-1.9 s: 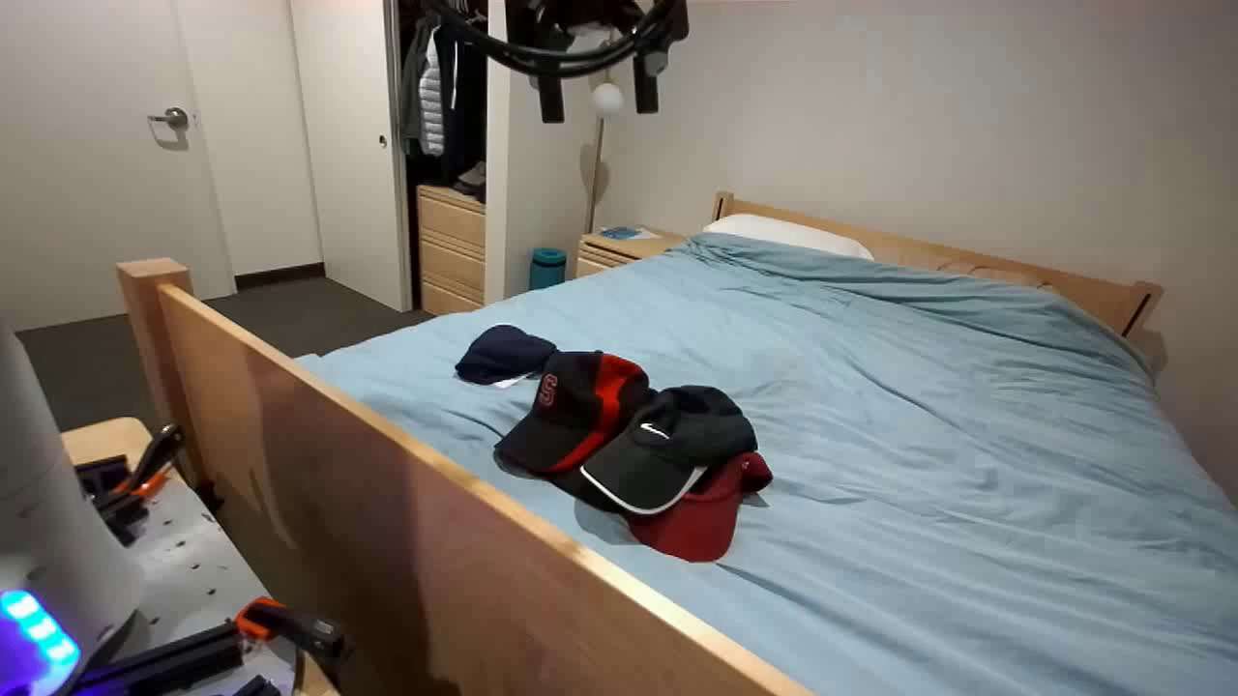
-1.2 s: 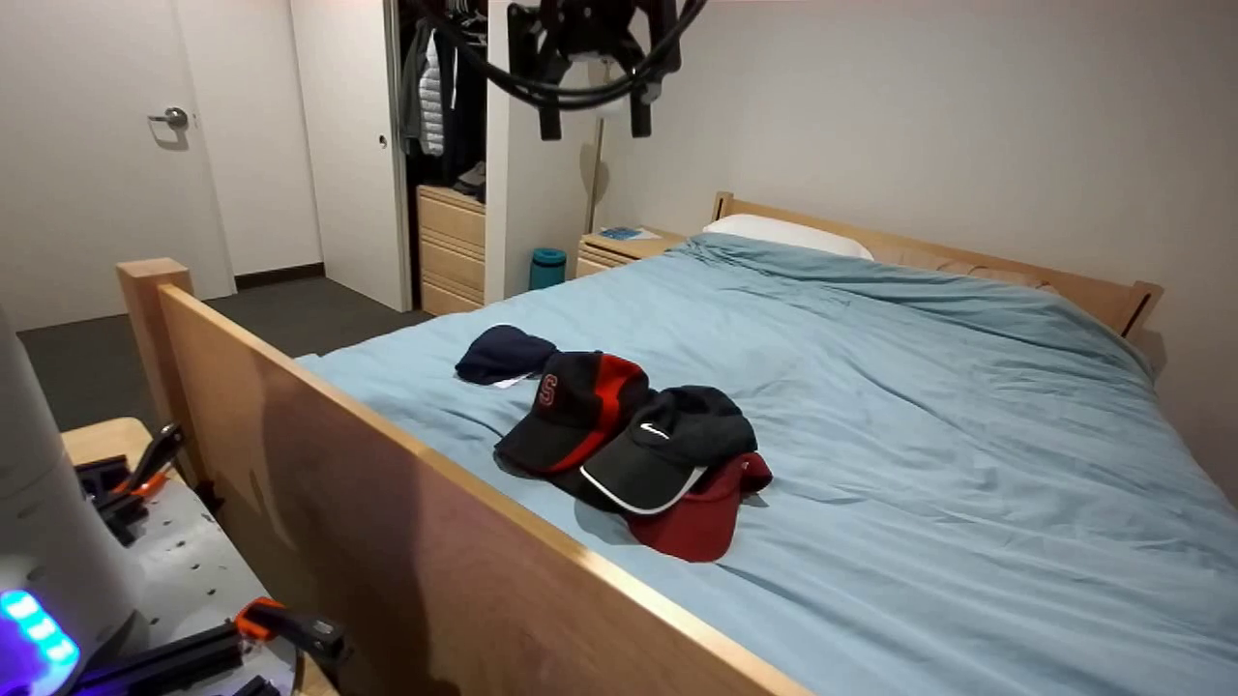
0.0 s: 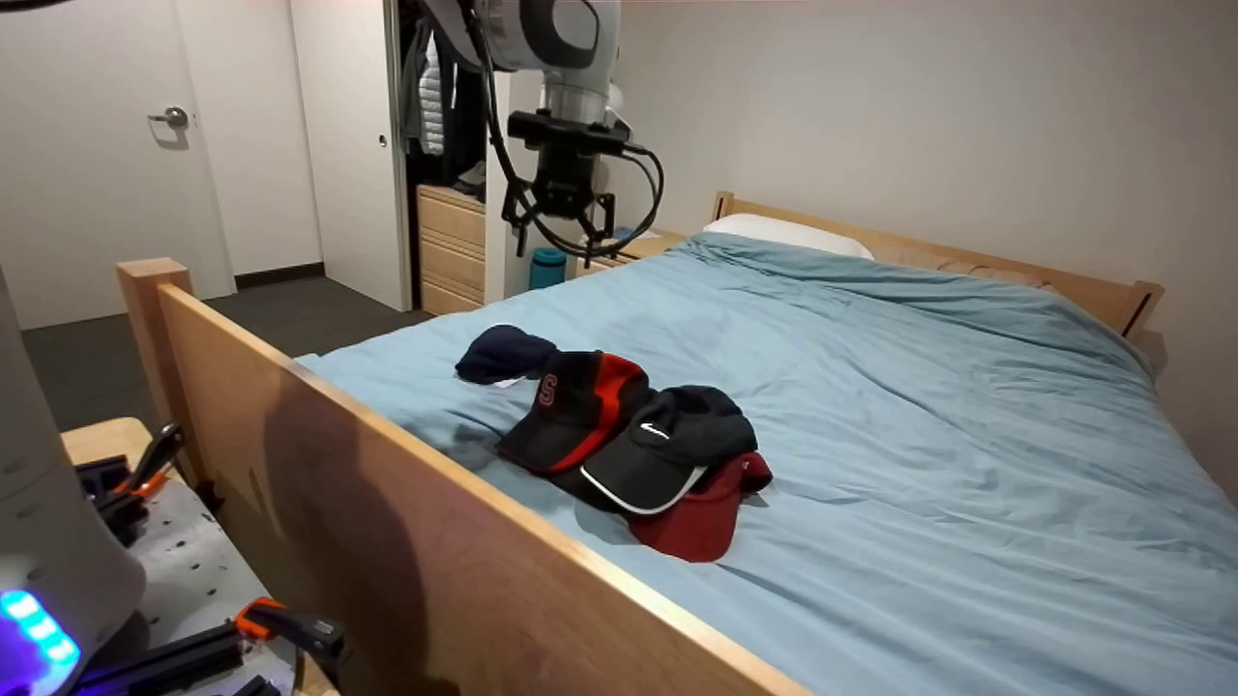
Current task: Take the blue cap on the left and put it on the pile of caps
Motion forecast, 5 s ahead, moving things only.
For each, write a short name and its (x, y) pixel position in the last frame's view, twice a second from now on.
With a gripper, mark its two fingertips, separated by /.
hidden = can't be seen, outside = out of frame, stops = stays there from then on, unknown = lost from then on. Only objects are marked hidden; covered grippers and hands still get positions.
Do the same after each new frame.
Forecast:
gripper: (585, 267)/(524, 258) (547, 281)/(498, 273) (538, 290)/(493, 285) (519, 304)/(475, 299) (505, 318)/(462, 318) (505, 320)/(463, 323) (505, 312)/(471, 319) (508, 310)/(482, 326) (516, 310)/(493, 328) (516, 306)/(494, 324) (524, 316)/(501, 336)

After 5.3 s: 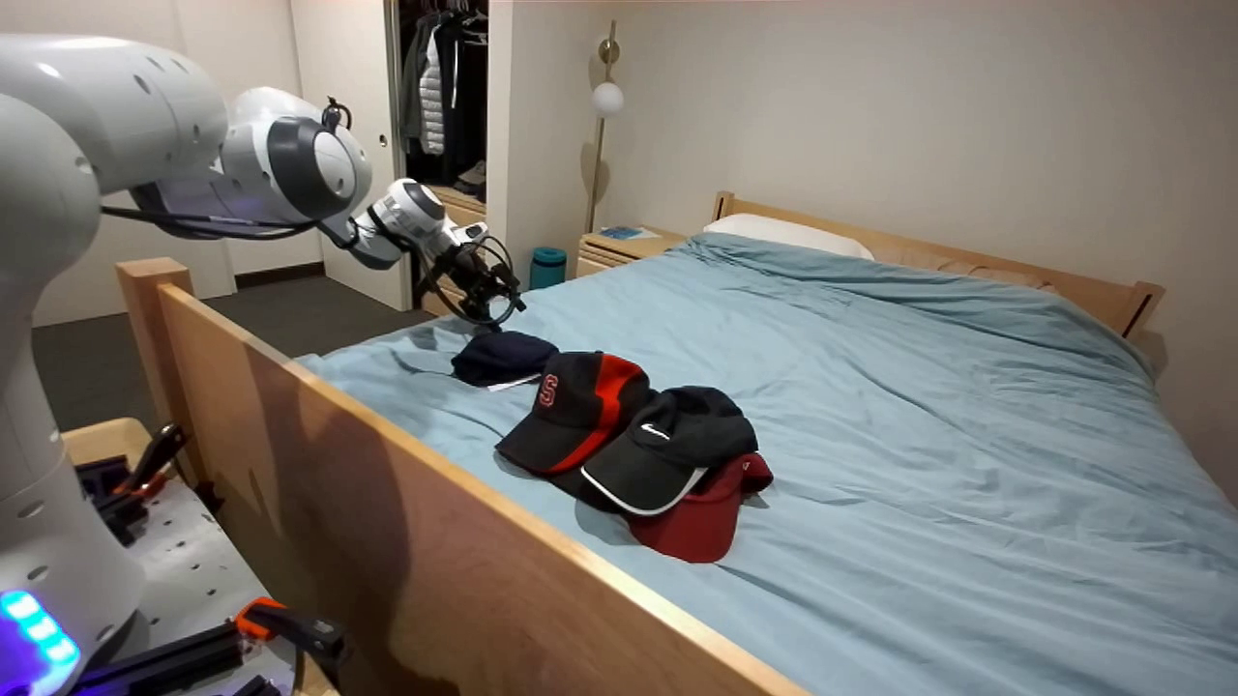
navy blue cap: (503, 358) (503, 358) (503, 358) (504, 359) (509, 364) (512, 362) (524, 343) (559, 293) (557, 294) (551, 283) (544, 296)
gripper: (524, 309)/(502, 330) (523, 307)/(501, 327) (530, 312)/(505, 331) (531, 320)/(504, 342) (522, 331)/(501, 348) (513, 341)/(503, 347) (525, 320)/(522, 322) (537, 264)/(534, 266) (534, 267)/(531, 269) (528, 245)/(526, 247) (526, 255)/(523, 256)

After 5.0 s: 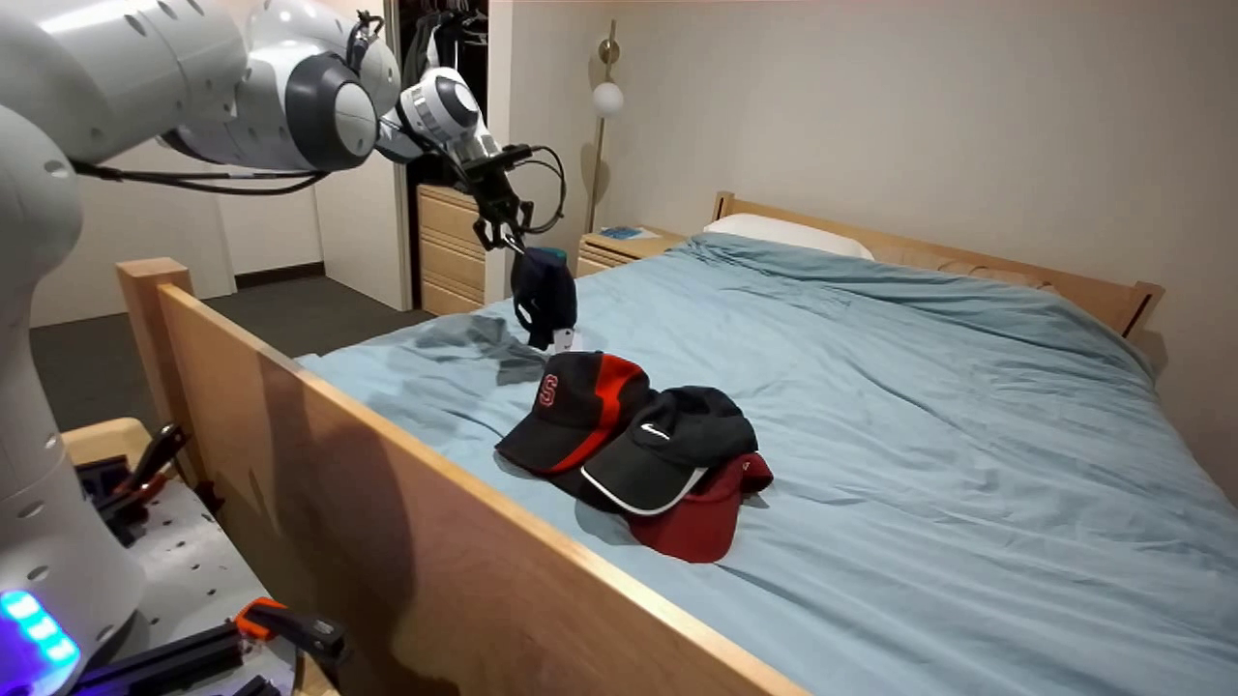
navy blue cap: (544, 296) (544, 296) (500, 284) (460, 268) (459, 259) (480, 248) (505, 232) (531, 216) (562, 195) (595, 174) (606, 176)
gripper: (526, 255)/(523, 256) (526, 255)/(523, 256) (505, 245)/(502, 246) (484, 225)/(481, 226) (484, 229)/(481, 229) (511, 191)/(508, 192) (538, 165)/(536, 166) (562, 168)/(560, 169) (638, 125)/(637, 127) (649, 112)/(648, 114) (654, 112)/(655, 115)

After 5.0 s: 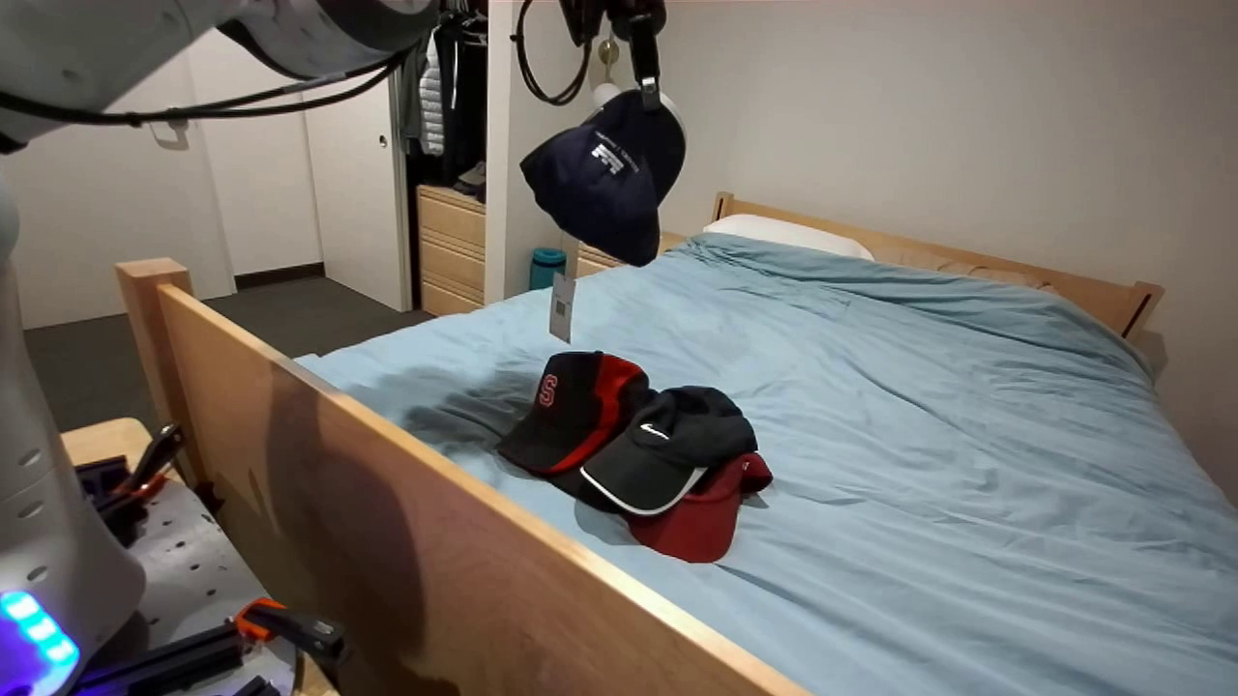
navy blue cap: (606, 176) (620, 194) (617, 202) (644, 256) (647, 320) (622, 344) (612, 361) (643, 361) (674, 360) (708, 387) (724, 415)
gripper: (654, 112)/(655, 115) (671, 119)/(673, 123) (661, 124)/(663, 127) (698, 178)/(701, 182) (701, 252)/(705, 255) (659, 275)/(662, 279) (659, 324)/(662, 329) (689, 326)/(691, 330) (703, 326)/(706, 330) (728, 366)/(730, 370) (761, 408)/(763, 413)

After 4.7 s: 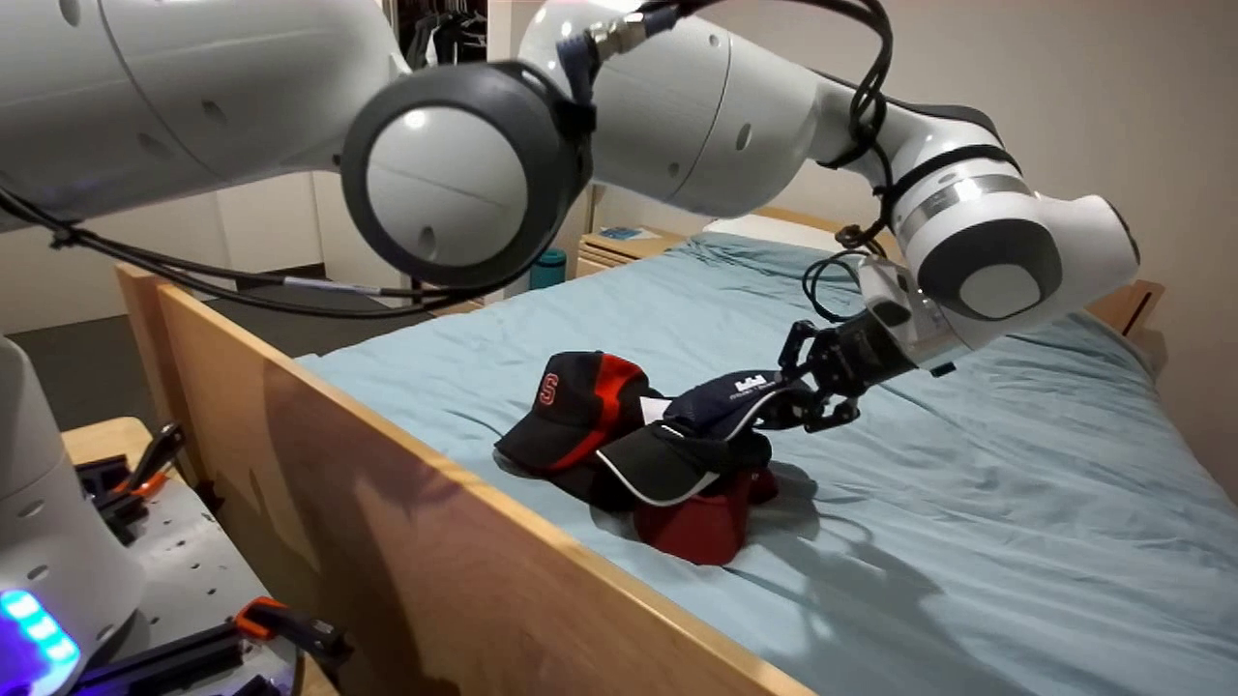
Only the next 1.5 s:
navy blue cap: (725, 408) (724, 421) (733, 441) (733, 441)
gripper: (764, 398)/(766, 403) (703, 377)/(709, 397) (603, 295)/(612, 352) (584, 216)/(618, 285)

